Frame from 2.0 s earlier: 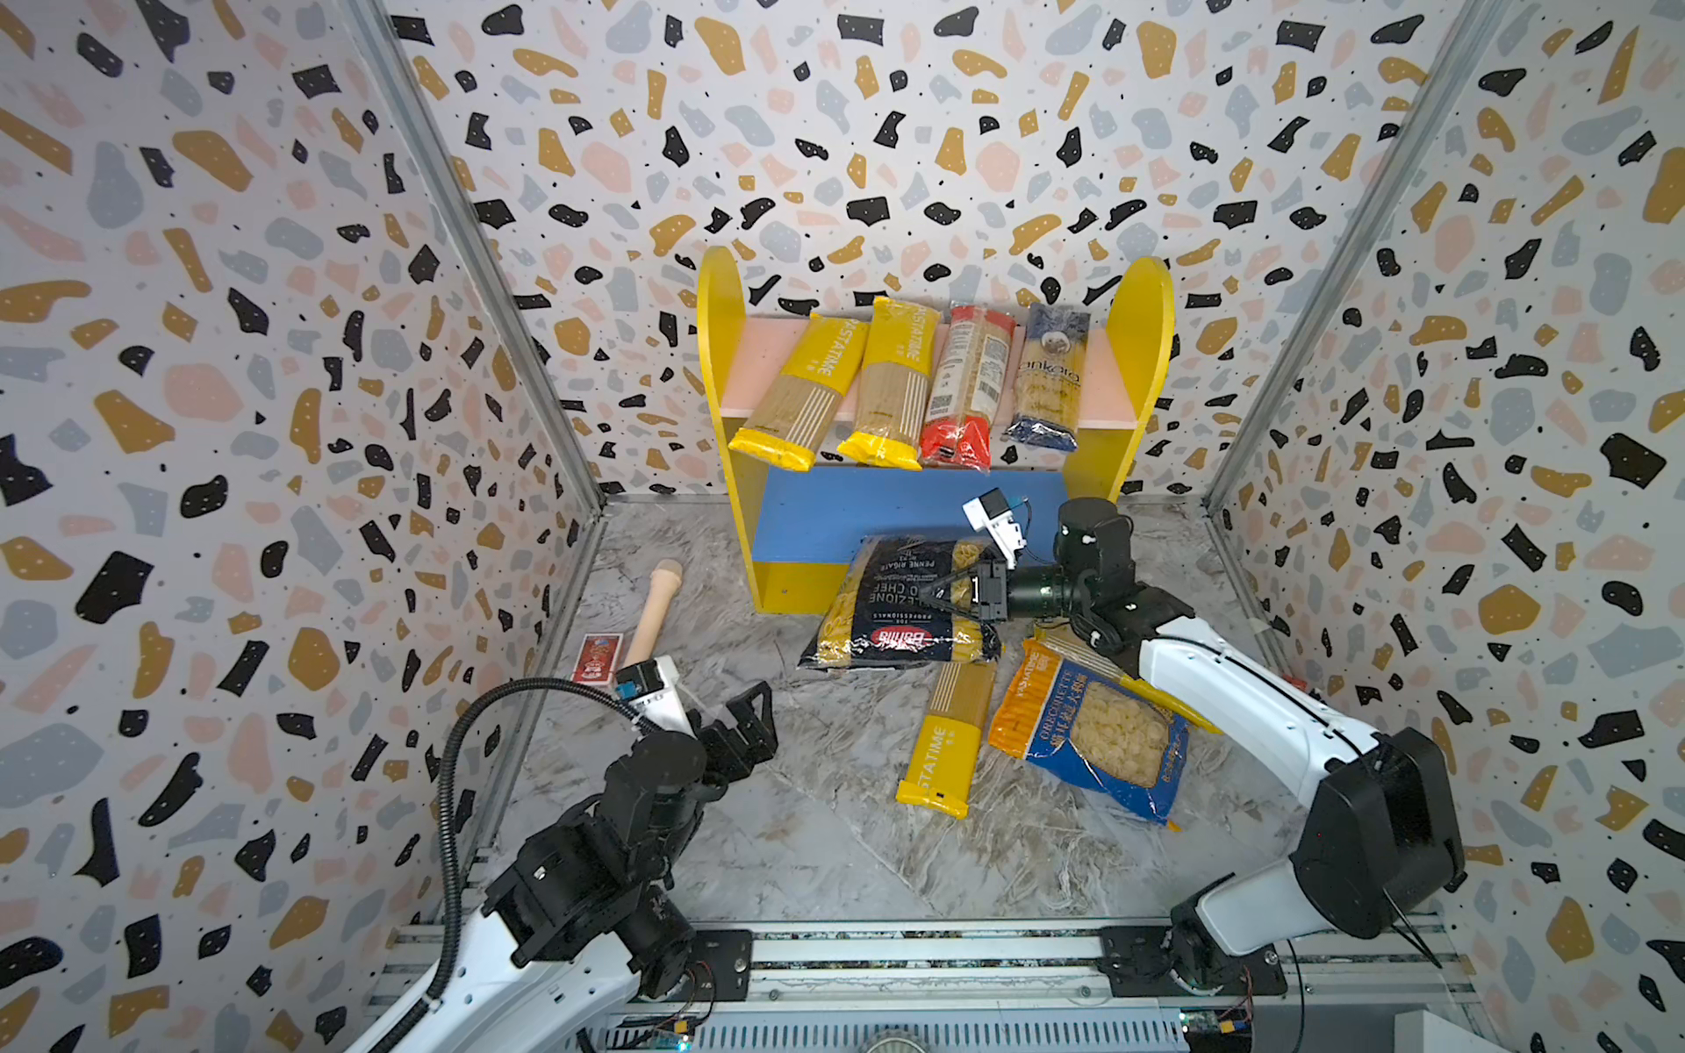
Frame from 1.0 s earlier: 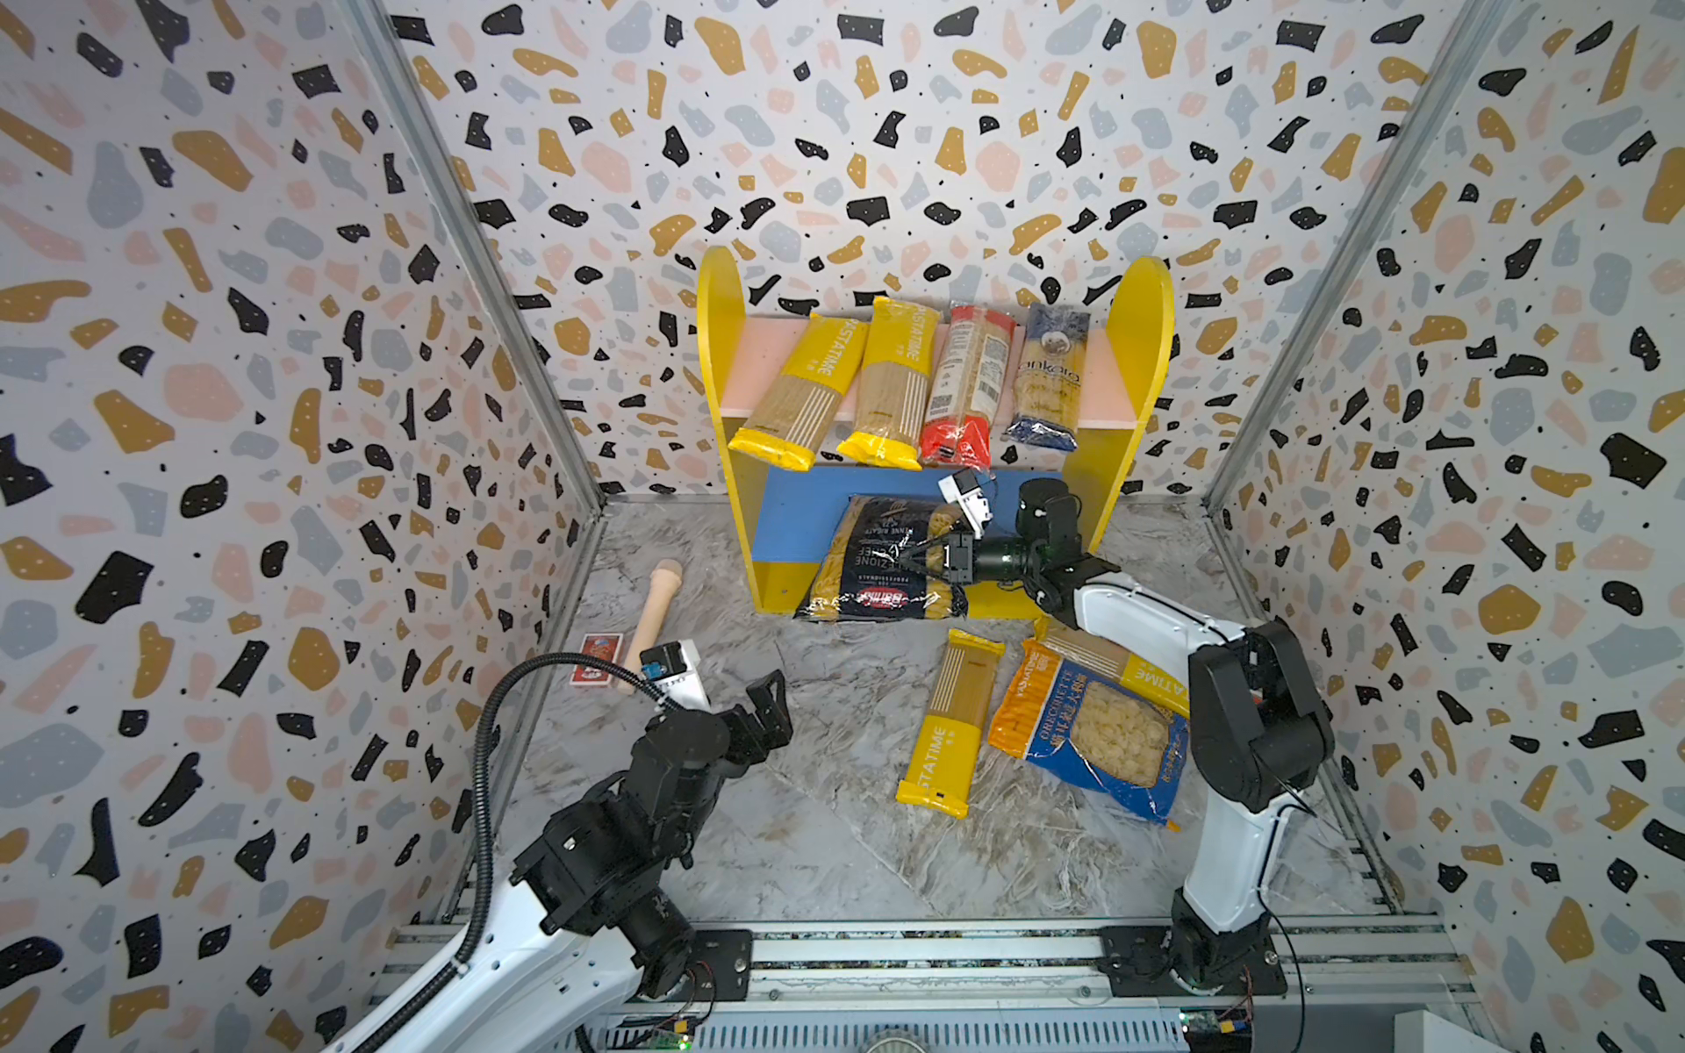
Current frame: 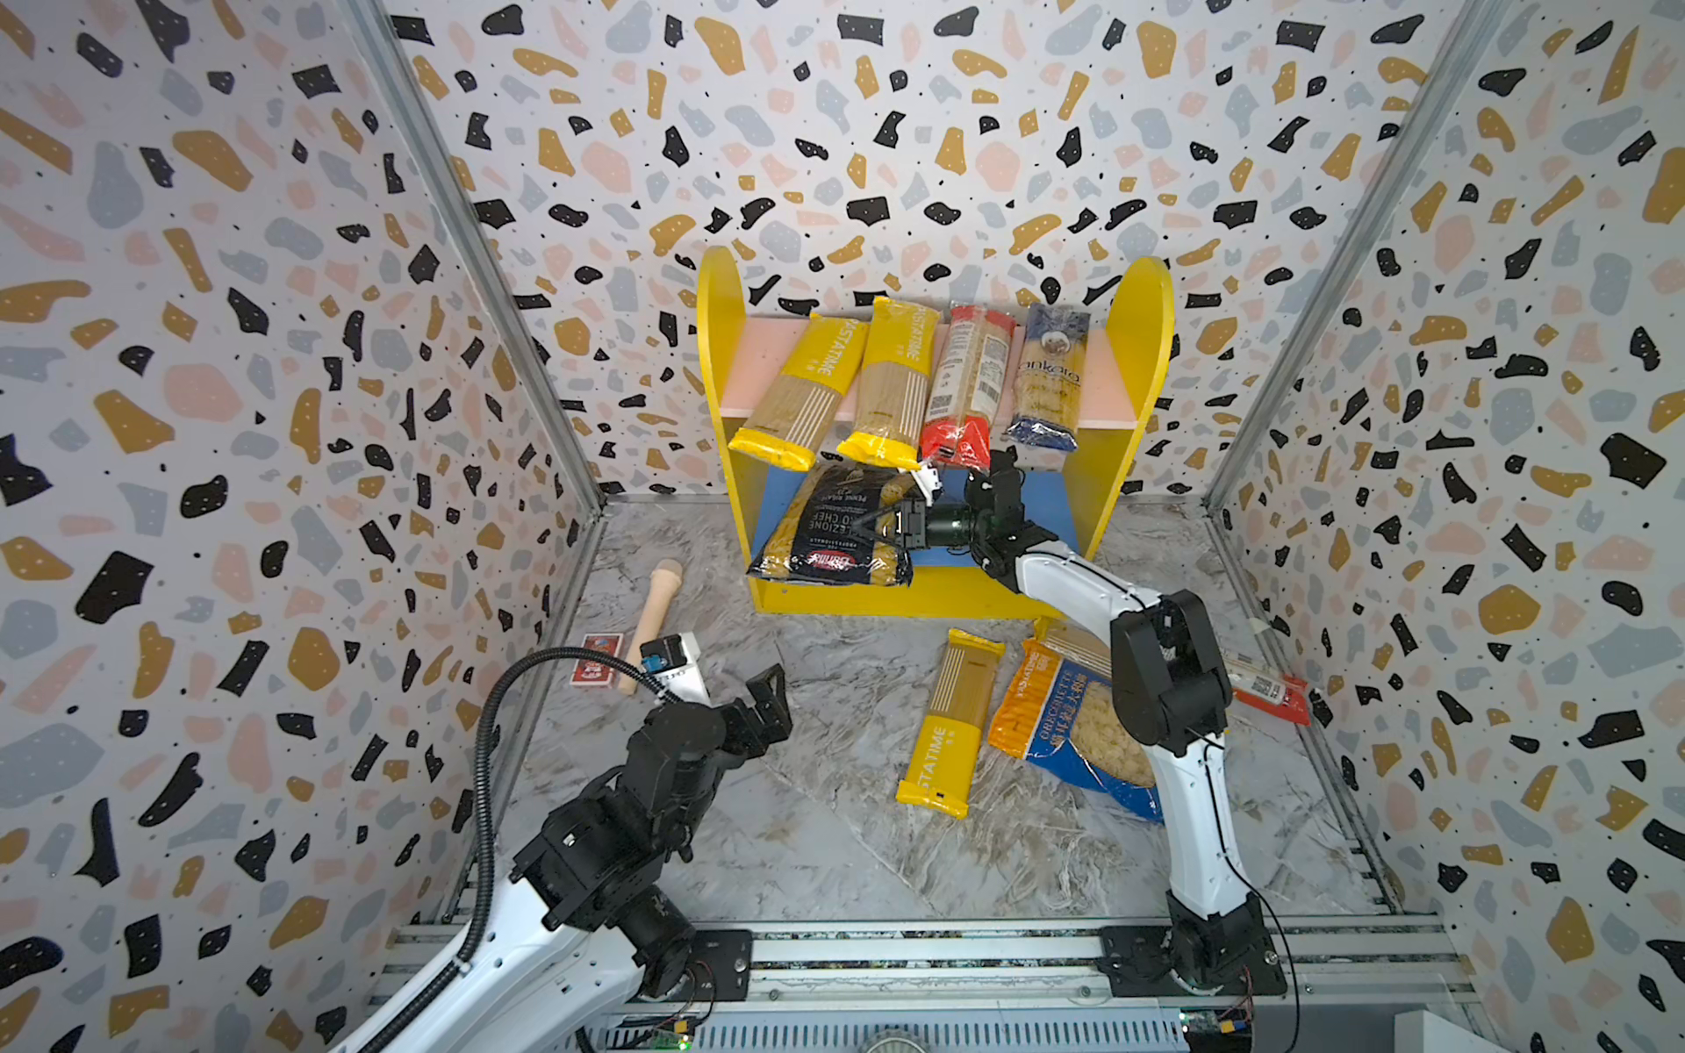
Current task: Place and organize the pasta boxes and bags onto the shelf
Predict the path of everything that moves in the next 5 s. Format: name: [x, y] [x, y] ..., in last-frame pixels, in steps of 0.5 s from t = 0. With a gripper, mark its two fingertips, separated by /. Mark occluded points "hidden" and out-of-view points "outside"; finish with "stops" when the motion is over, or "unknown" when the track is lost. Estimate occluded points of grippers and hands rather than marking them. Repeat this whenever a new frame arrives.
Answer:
black pasta bag: [840, 524] [859, 529] [872, 530] [874, 532] [873, 534] [864, 532] [850, 534] stops
robot's left gripper: [712, 690]/[780, 669] [716, 690]/[783, 671] [718, 688]/[784, 668] [721, 687]/[787, 669] [720, 686]/[786, 668] [713, 685]/[779, 666] [706, 681]/[775, 662] [756, 699]/[818, 681] [796, 657]/[853, 638] [802, 610]/[856, 592] [798, 590]/[851, 572]
robot's right gripper: [854, 524]/[858, 526] [876, 525]/[890, 529] [880, 519]/[906, 519] [895, 540]/[925, 538] [906, 532]/[924, 532] [888, 509]/[903, 509] [868, 509]/[882, 509] [870, 511]/[884, 512] [884, 510]/[896, 512] [914, 510]/[927, 514] [939, 510]/[952, 515]

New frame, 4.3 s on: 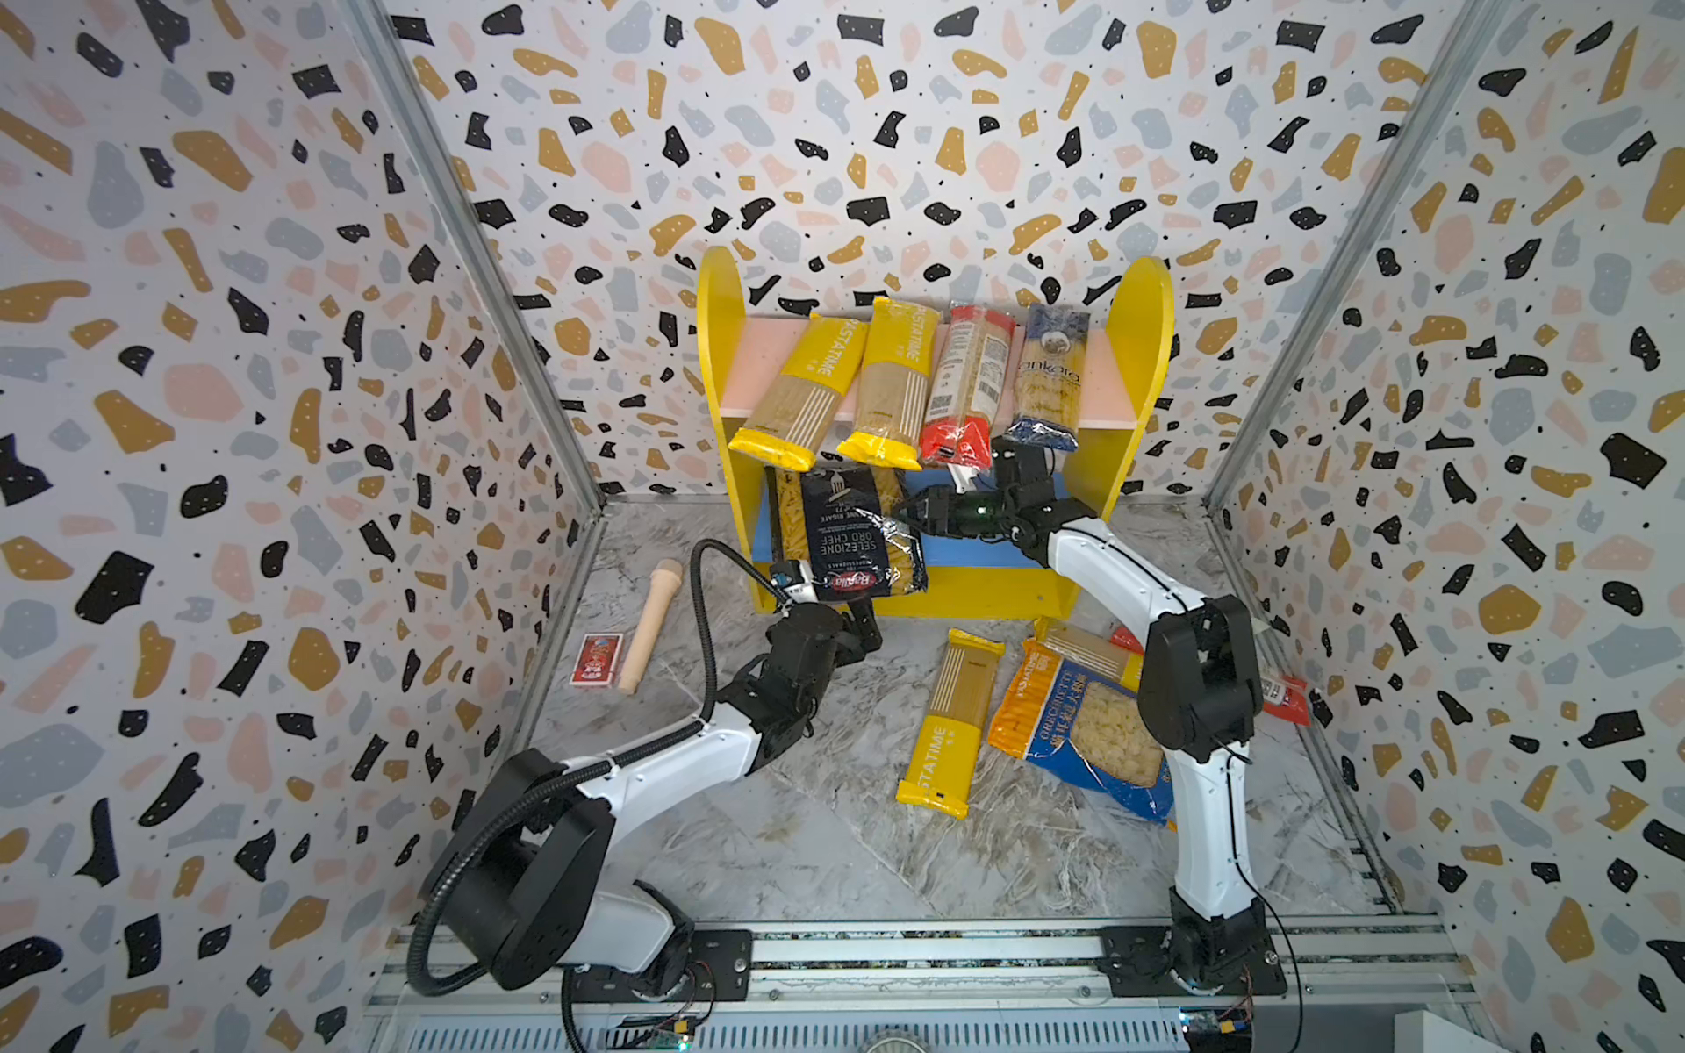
robot's left gripper: [811, 616]/[866, 599] [795, 598]/[848, 579] [795, 579]/[847, 560] [736, 603]/[793, 579] [757, 672]/[809, 650] [793, 629]/[843, 609] [805, 602]/[855, 584] [796, 586]/[849, 569] [774, 560]/[827, 541] stops
robot's right gripper: [893, 510]/[906, 513] [938, 511]/[951, 516] [935, 512]/[950, 518] [932, 513]/[948, 519] [918, 506]/[934, 511] [915, 505]/[931, 511] [916, 500]/[932, 505] [906, 518]/[920, 524] [887, 511]/[900, 516] [871, 508]/[884, 514] [897, 508]/[912, 515]

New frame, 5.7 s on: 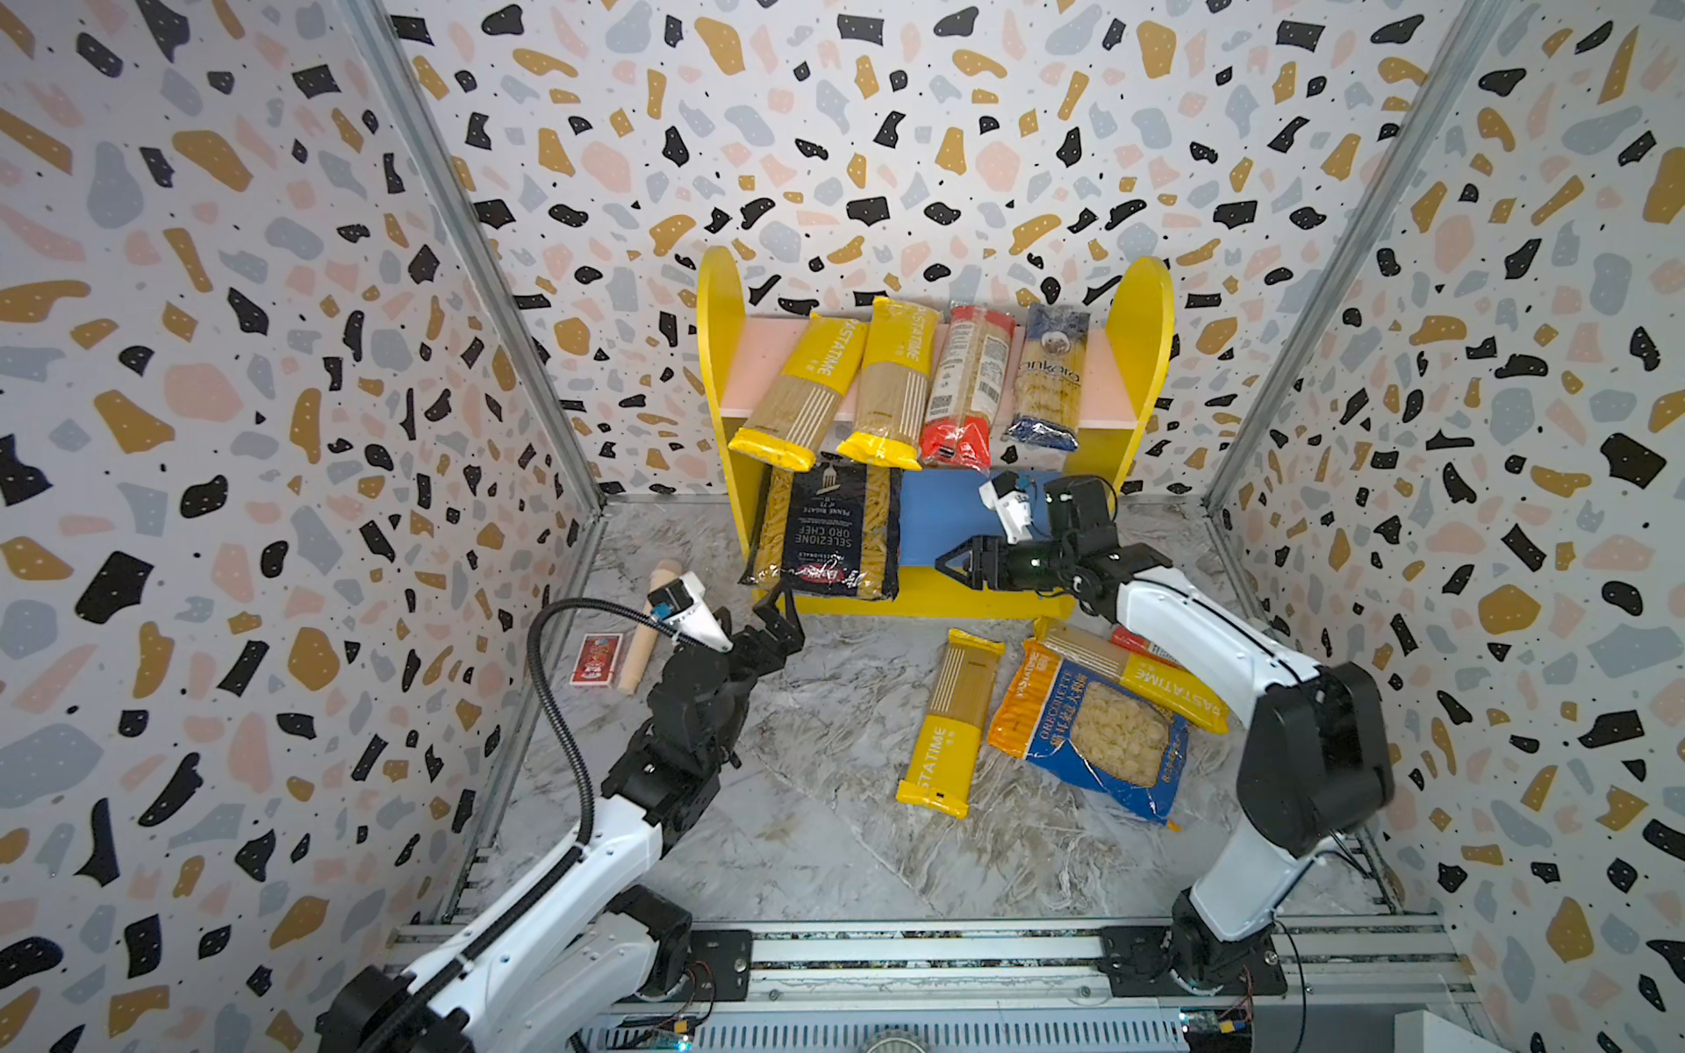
blue and orange pasta bag: [1093, 729] [1093, 729] [1093, 729] [1087, 727] [1061, 716] [1050, 713] [1038, 703] [1026, 693] stops
robot's left gripper: [731, 607]/[785, 582] [787, 681]/[845, 668] [831, 675]/[891, 668] [870, 651]/[929, 648] [857, 660]/[917, 658] [871, 671]/[930, 669] [894, 675]/[950, 676] [916, 668]/[959, 669] [937, 679]/[970, 682] [937, 686]/[969, 688] [924, 703]/[964, 708]
robot's right gripper: [934, 562]/[958, 565] [1074, 652]/[1119, 668] [1139, 720]/[1183, 755] [1140, 749]/[1182, 790] [1095, 740]/[1133, 775] [1076, 739]/[1118, 778] [1050, 721]/[1084, 754] [1038, 710]/[1069, 742] [1021, 700]/[1052, 728] [1025, 713]/[1037, 724] [1032, 727]/[1040, 735]

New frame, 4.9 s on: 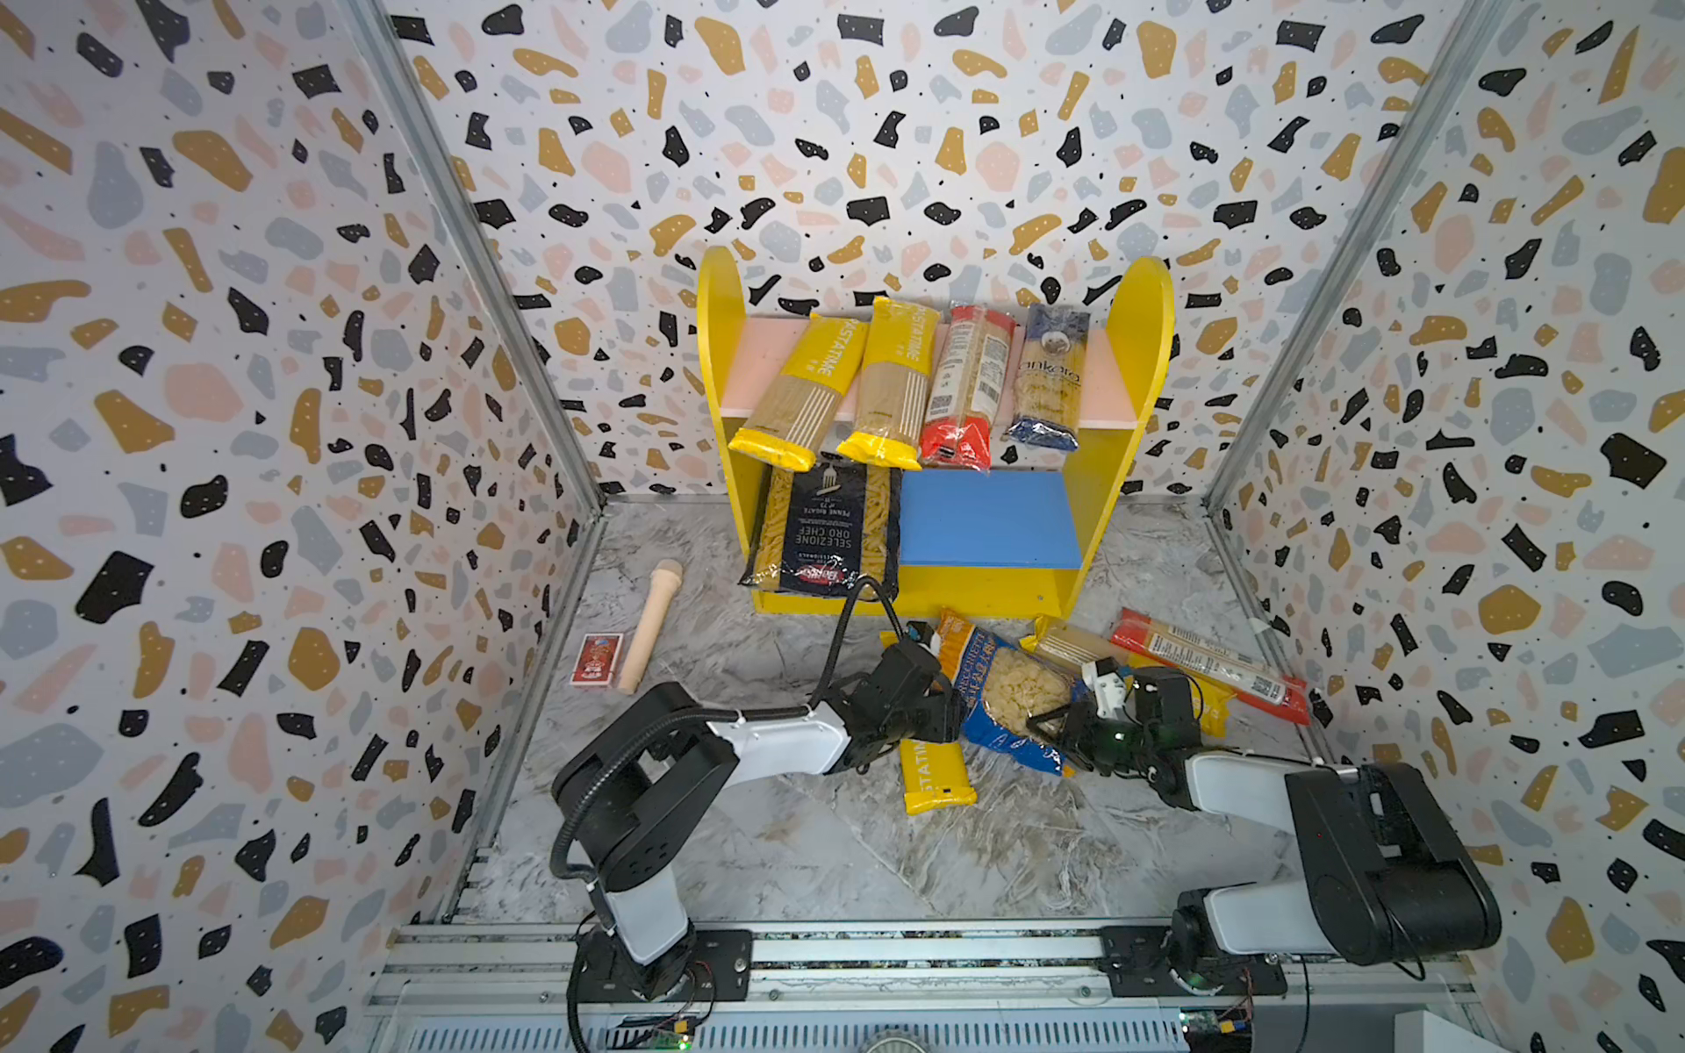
blue and orange pasta bag: [1014, 692] [1011, 706] [1006, 713] [945, 721] [893, 721] [877, 727] [890, 737] [898, 740] stops
yellow spaghetti pack: [924, 716] [924, 716] [924, 716] [916, 716] [866, 716] stops
robot's left gripper: [930, 703]/[968, 708] [892, 689]/[939, 694] [854, 706]/[904, 707] [833, 726]/[883, 724] [817, 773]/[867, 765] [817, 780]/[864, 768] [817, 780]/[865, 768] [817, 766]/[855, 755] [831, 764]/[854, 757] [841, 753]/[863, 747] [849, 745]/[869, 739]
robot's right gripper: [1029, 723]/[1038, 732] [1039, 726]/[1046, 733] [1041, 724]/[1047, 731] [972, 742]/[981, 746] [910, 749]/[920, 752] [880, 769]/[907, 776] [929, 791]/[965, 791] [965, 746]/[1011, 752] [938, 759]/[975, 766] [915, 756]/[942, 763] [903, 761]/[918, 768]

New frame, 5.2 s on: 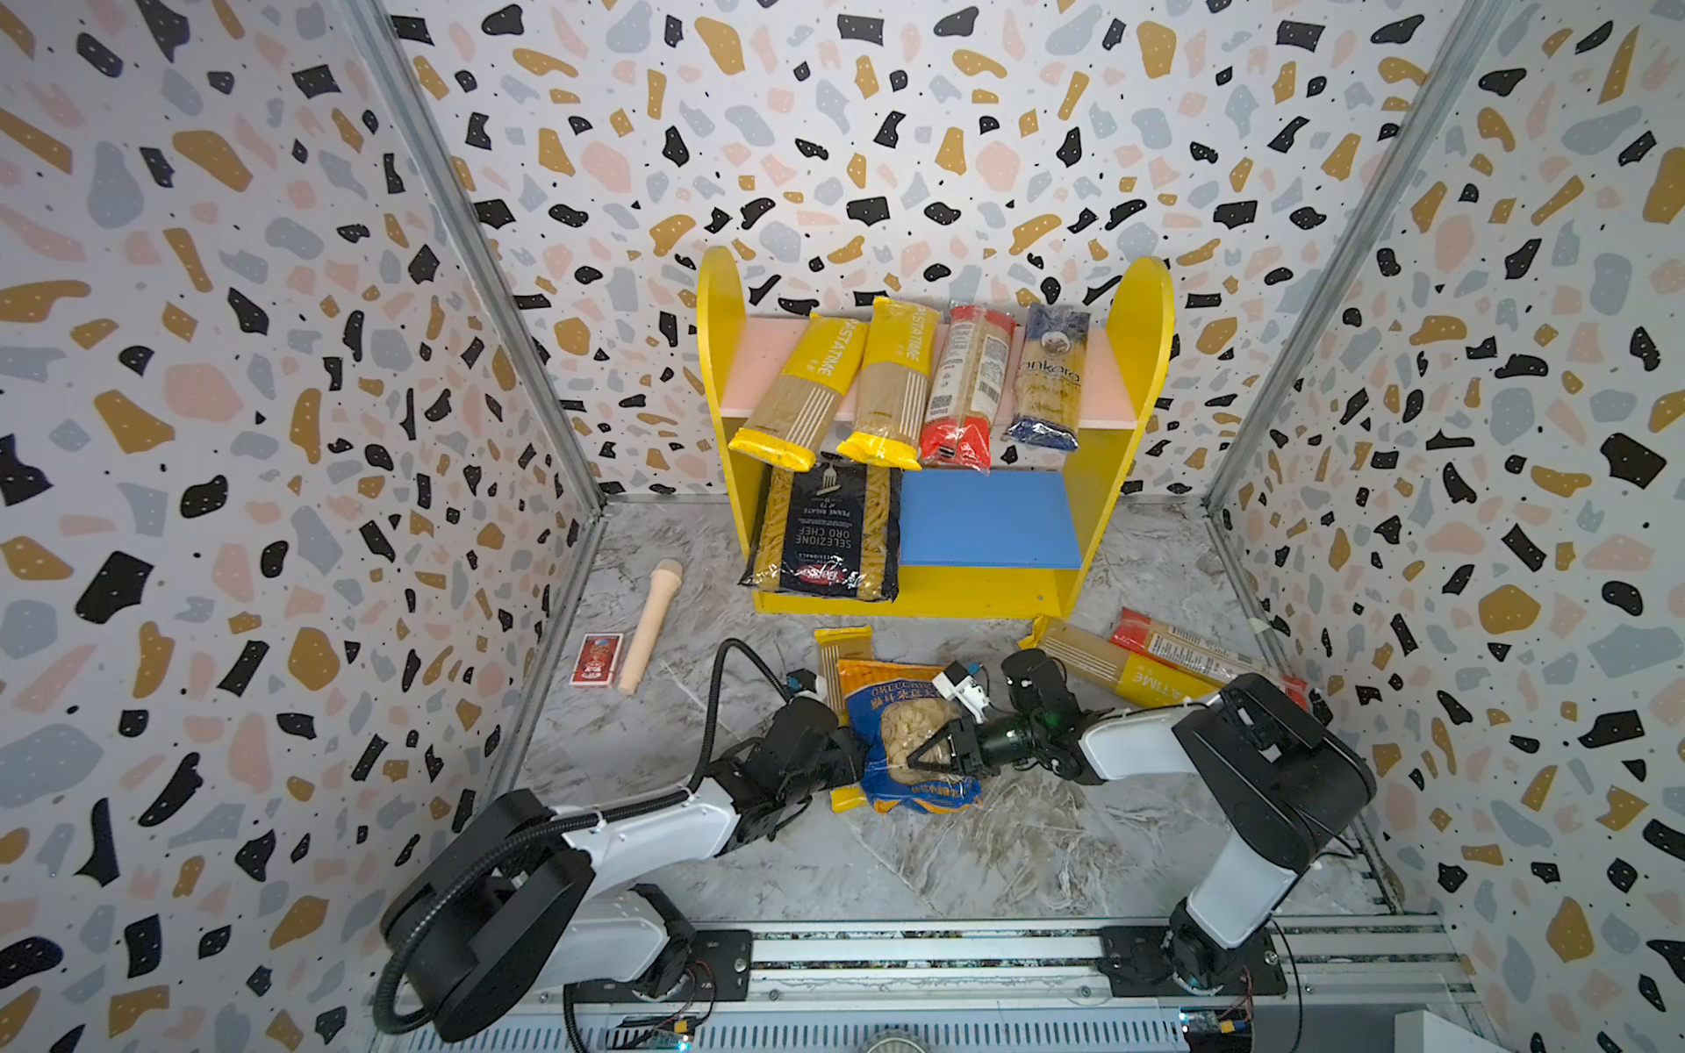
blue and orange pasta bag: [908, 732] [943, 734] [962, 687] [982, 640] [982, 577] [972, 537] [972, 521] stops
robot's left gripper: [846, 749]/[869, 743] [814, 750]/[854, 740] [804, 754]/[845, 744] [797, 739]/[857, 727] [795, 713]/[857, 703] [797, 685]/[861, 677] [796, 686]/[858, 679] [803, 686]/[863, 679] [807, 685]/[866, 678] [788, 712]/[846, 702] [742, 756]/[799, 733]
robot's right gripper: [909, 763]/[918, 767] [931, 755]/[939, 758] [953, 741]/[961, 739] [971, 665]/[979, 663] [969, 593]/[977, 594] [955, 549]/[964, 552] [959, 520]/[967, 523] [959, 519]/[978, 525] [992, 521]/[1015, 529] [1012, 581]/[1039, 587] [932, 703]/[971, 685]

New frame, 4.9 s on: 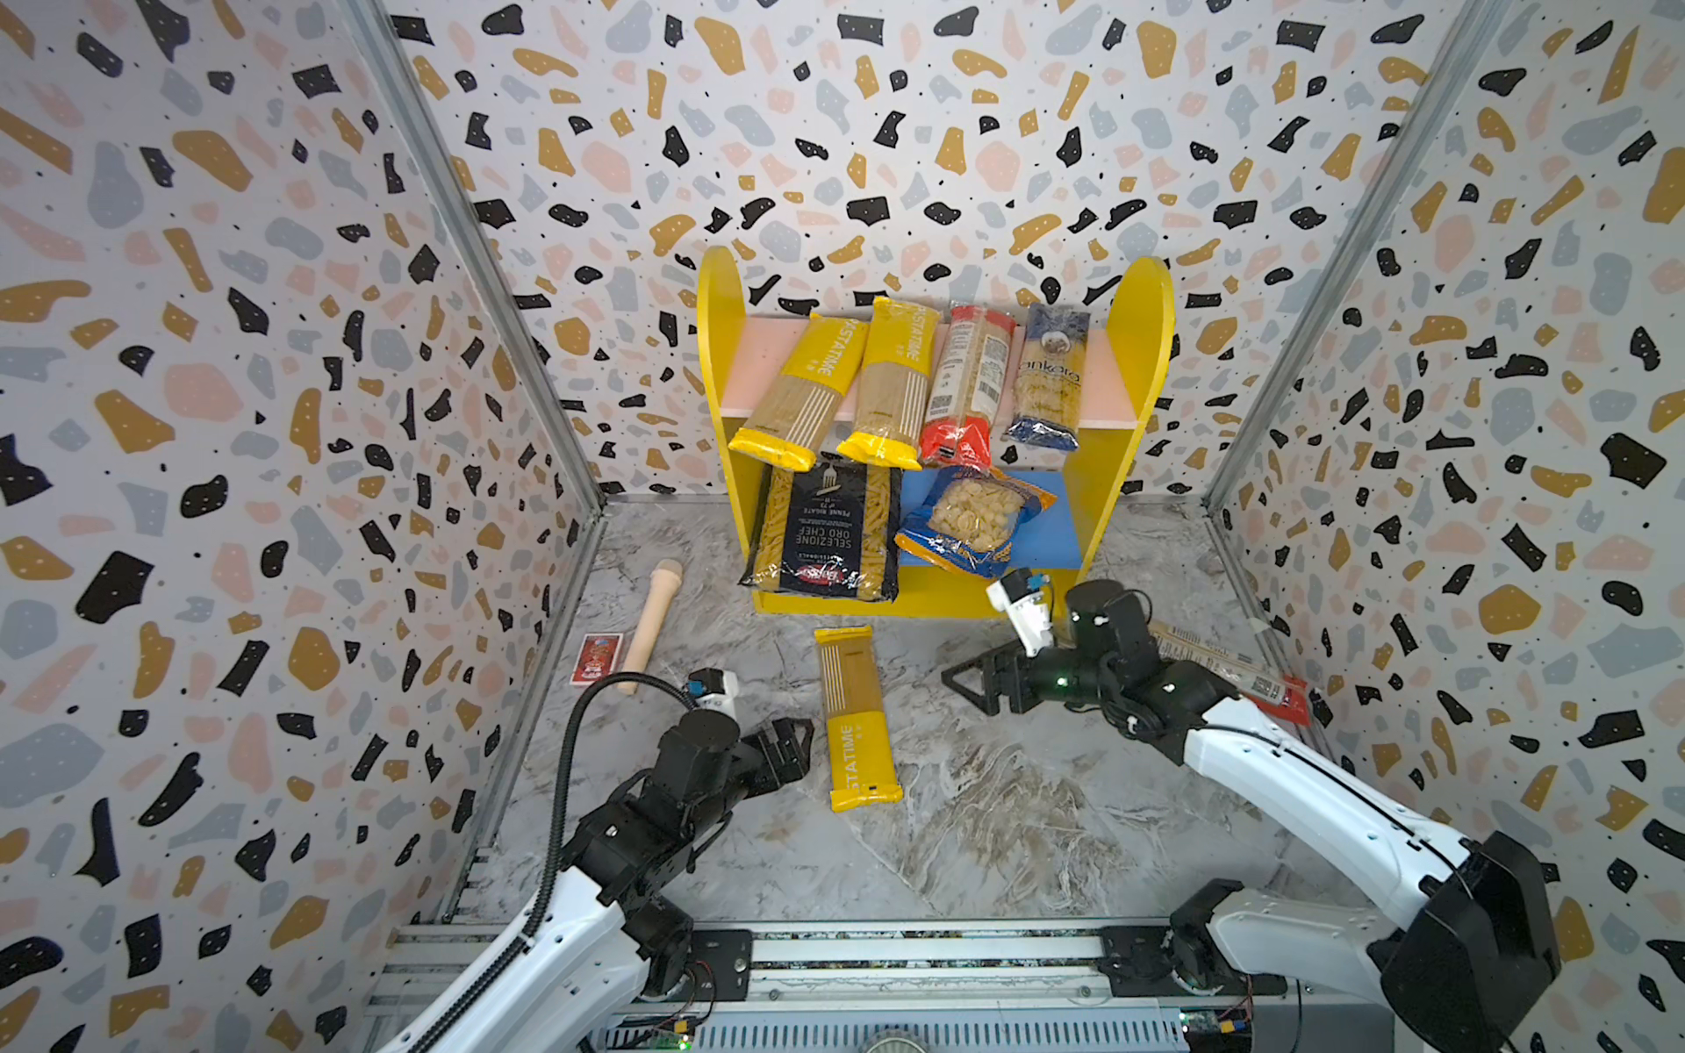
yellow spaghetti pack: [853, 716] [853, 716] [853, 716] [853, 716] [851, 713] [873, 710] [940, 703] [987, 686] [990, 682] [987, 684] [978, 698]
robot's left gripper: [753, 743]/[811, 724] [718, 782]/[774, 751] [711, 806]/[767, 772] [709, 812]/[757, 775] [708, 815]/[756, 778] [708, 814]/[755, 778] [707, 807]/[757, 771] [716, 784]/[766, 748] stops
robot's right gripper: [949, 670]/[984, 657] [896, 771]/[944, 746] [857, 778]/[910, 752] [834, 783]/[890, 756] [835, 783]/[887, 759] [869, 765]/[886, 760] [949, 750]/[966, 747] [989, 715]/[1007, 715] [995, 705]/[1011, 708] [996, 700]/[1011, 702] [1002, 689]/[1005, 689]

